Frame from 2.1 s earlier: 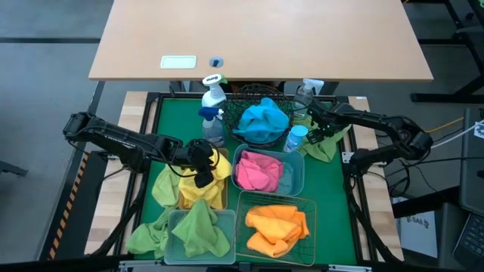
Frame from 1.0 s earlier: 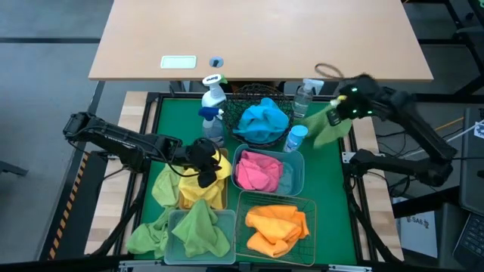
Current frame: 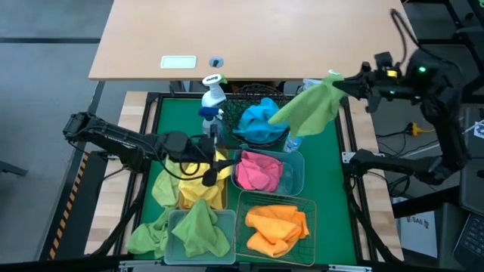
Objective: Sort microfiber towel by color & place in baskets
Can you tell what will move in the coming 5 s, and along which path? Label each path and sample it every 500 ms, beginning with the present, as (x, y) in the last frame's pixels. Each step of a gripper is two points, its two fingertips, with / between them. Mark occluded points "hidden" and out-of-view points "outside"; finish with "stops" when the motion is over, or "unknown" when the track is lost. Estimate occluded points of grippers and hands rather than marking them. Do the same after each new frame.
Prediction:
green microfiber towel: (312, 108) (276, 121) (245, 139) (237, 148) (223, 159) (209, 177) (198, 213) (198, 225) (199, 226) (204, 225) (205, 225)
robot's left gripper: (241, 149)/(241, 160) (239, 122)/(241, 136) (239, 120)/(240, 133) (241, 127)/(241, 138) (239, 141)/(239, 142) (214, 171)/(214, 171) (209, 207)/(208, 208) (204, 246)/(204, 246) (203, 249)/(203, 250) (210, 235)/(210, 239) (208, 238)/(208, 244)
robot's right gripper: (333, 82)/(333, 82) (294, 90)/(294, 90) (249, 117)/(249, 117) (233, 130)/(233, 130) (236, 136)/(234, 131) (255, 130)/(252, 120) (258, 131)/(256, 121) (259, 132)/(257, 122) (260, 134)/(258, 123) (262, 135)/(259, 124) (282, 139)/(280, 127)

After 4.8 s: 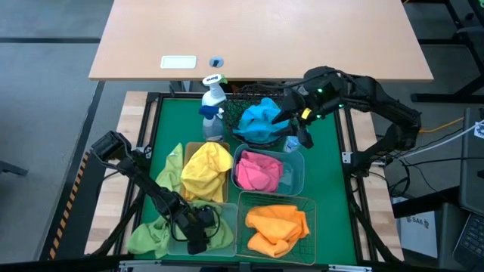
robot's left gripper: (208, 237)/(208, 243) (209, 242)/(210, 248) (211, 241)/(211, 246) (208, 239)/(208, 245) (207, 236)/(206, 242) (190, 246)/(191, 250) (172, 189)/(176, 192) (169, 177)/(174, 179) (165, 179)/(171, 182) stops
robot's right gripper: (274, 136)/(272, 125) (289, 148)/(286, 136) (297, 154)/(296, 142) (310, 159)/(308, 149) (321, 158)/(319, 148) (314, 160)/(313, 150) (313, 160)/(312, 151) (306, 162)/(305, 152) stops

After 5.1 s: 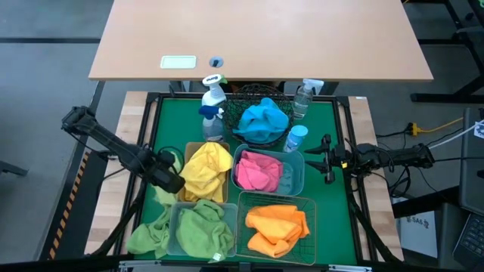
light green microfiber towel: (169, 181) (181, 206) (193, 230) (193, 230) (200, 222) stops
robot's left gripper: (168, 181)/(168, 181) (175, 184)/(175, 184) (182, 223)/(182, 223) (188, 231)/(188, 231) (195, 222)/(195, 223) (190, 219)/(191, 222) (183, 224)/(185, 230) (170, 235)/(172, 241) (160, 231)/(163, 237) (154, 228)/(156, 234) (160, 224)/(161, 230)

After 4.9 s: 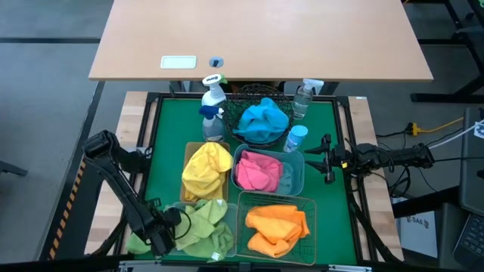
green microfiber towel: (152, 236) (151, 235) (151, 237) (150, 239) (163, 230) (188, 221) (200, 220) (203, 224) stops
robot's left gripper: (159, 225)/(161, 232) (163, 216)/(165, 222) (165, 221)/(165, 222) (157, 227)/(157, 227) (165, 219)/(165, 219) (179, 212)/(179, 212) (191, 211)/(191, 211) (201, 228)/(201, 228) (200, 227)/(200, 227) (195, 216)/(195, 216) (194, 215)/(196, 219)

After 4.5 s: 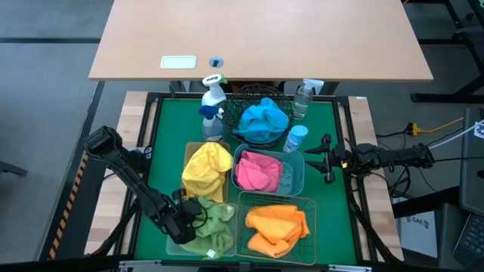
robot's left gripper: (195, 216)/(195, 216) (194, 215)/(196, 219) (195, 221)/(196, 227) (195, 216)/(196, 222) (200, 197)/(200, 202) (211, 154)/(211, 161) (199, 121)/(199, 128) (185, 121)/(184, 127) (186, 124)/(185, 131) (185, 132)/(185, 138) (180, 135)/(180, 140)

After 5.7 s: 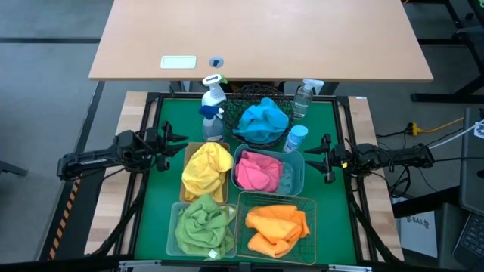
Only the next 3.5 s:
robot's left gripper: (187, 139)/(187, 144) (190, 147)/(189, 153) (192, 150)/(191, 156) stops

